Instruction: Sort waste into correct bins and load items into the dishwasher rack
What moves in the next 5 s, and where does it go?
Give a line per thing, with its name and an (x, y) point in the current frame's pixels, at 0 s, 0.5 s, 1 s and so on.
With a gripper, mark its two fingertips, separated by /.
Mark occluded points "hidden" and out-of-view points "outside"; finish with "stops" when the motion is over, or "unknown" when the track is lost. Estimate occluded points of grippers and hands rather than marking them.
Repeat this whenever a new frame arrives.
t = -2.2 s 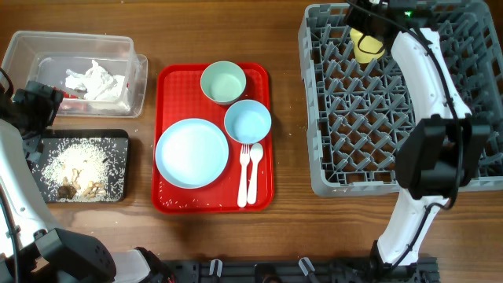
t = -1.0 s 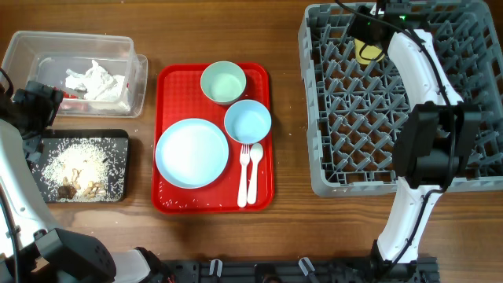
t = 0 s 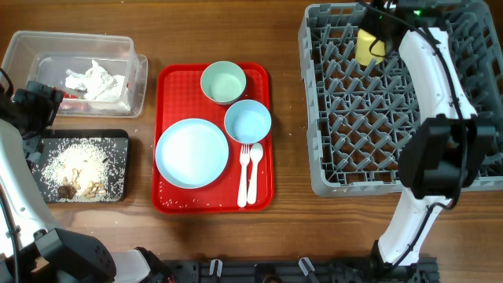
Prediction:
green bowl: (223, 83) (223, 83) (223, 83) (223, 83) (223, 83) (227, 78) (231, 71) (281, 62) (372, 55) (369, 75) (384, 89)
robot's right gripper: (373, 24)/(373, 24) (379, 44)/(379, 44) (369, 18)/(369, 18) (378, 45)/(378, 46) (251, 26)/(280, 28) (193, 96)/(212, 85) (206, 98)/(207, 97) (282, 11)/(282, 11) (376, 43)/(376, 43) (374, 59)/(374, 59) (404, 70)/(407, 82)

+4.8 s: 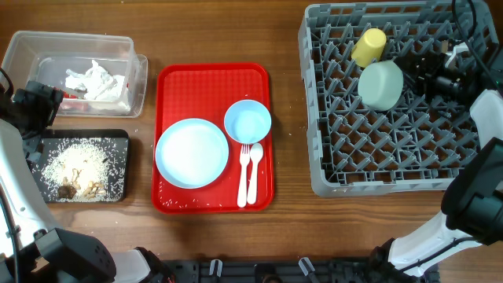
light blue bowl: (248, 121) (248, 121) (248, 121) (248, 121) (248, 121) (248, 121) (267, 97) (362, 89) (386, 107) (389, 130) (393, 147)
robot's right gripper: (396, 61)/(396, 68) (397, 69)/(398, 70) (386, 92)/(386, 92) (375, 71)/(383, 75) (221, 120)/(238, 113) (225, 133)/(232, 129) (229, 117)/(229, 117) (373, 69)/(373, 69) (376, 109)/(376, 109) (409, 108)/(410, 114) (440, 109)/(444, 121)

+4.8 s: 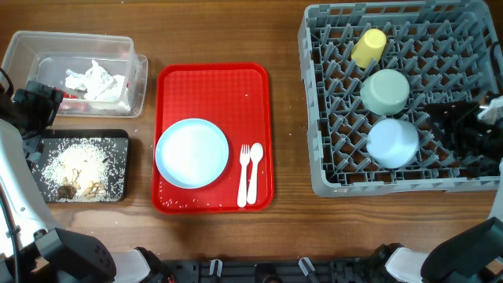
white plastic spoon: (255, 172) (255, 172) (255, 172) (255, 172) (255, 172) (256, 172) (257, 173) (268, 160) (319, 97) (360, 46) (343, 68)
robot's right gripper: (427, 107)/(430, 118) (396, 122)/(396, 122) (259, 105)/(277, 105) (252, 170)/(269, 167) (215, 122)/(250, 109) (250, 167)/(267, 166) (251, 175)/(265, 174) (258, 174)/(262, 174) (288, 82)/(292, 83) (358, 43)/(364, 43) (346, 51)/(360, 52)

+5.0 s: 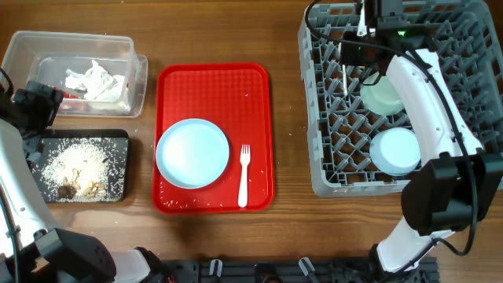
white plastic fork: (244, 175) (244, 175) (244, 175) (246, 170) (258, 141) (270, 112) (311, 71) (351, 49) (335, 70) stops
robot's right gripper: (346, 51)/(360, 52) (262, 112)/(278, 112) (232, 168)/(249, 166) (240, 175)/(253, 173) (245, 177)/(253, 176) (255, 162)/(258, 162) (331, 38)/(335, 39) (353, 38)/(360, 38) (328, 50)/(341, 49) (224, 100)/(239, 94) (224, 149)/(231, 146)

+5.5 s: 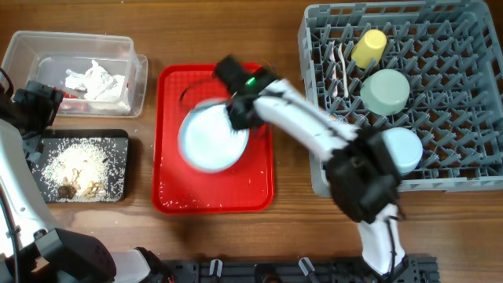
light blue plate: (213, 136) (285, 73) (328, 35) stops
robot's right gripper: (248, 118)/(249, 118) (382, 22)/(382, 22) (374, 43)/(375, 43) (318, 25)/(366, 33) (313, 114)/(359, 116) (300, 135)/(342, 138) (300, 138)/(338, 129) (331, 148)/(366, 144) (362, 142)/(401, 143) (363, 144)/(406, 142) (362, 144)/(406, 142)

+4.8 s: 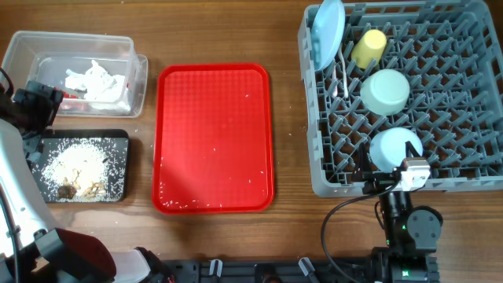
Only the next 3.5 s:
robot's left gripper: (41, 142)/(58, 101) (40, 144)/(58, 103) (73, 142)/(106, 114) (103, 147)/(142, 133) (125, 144)/(166, 142) (133, 148)/(175, 150) stops

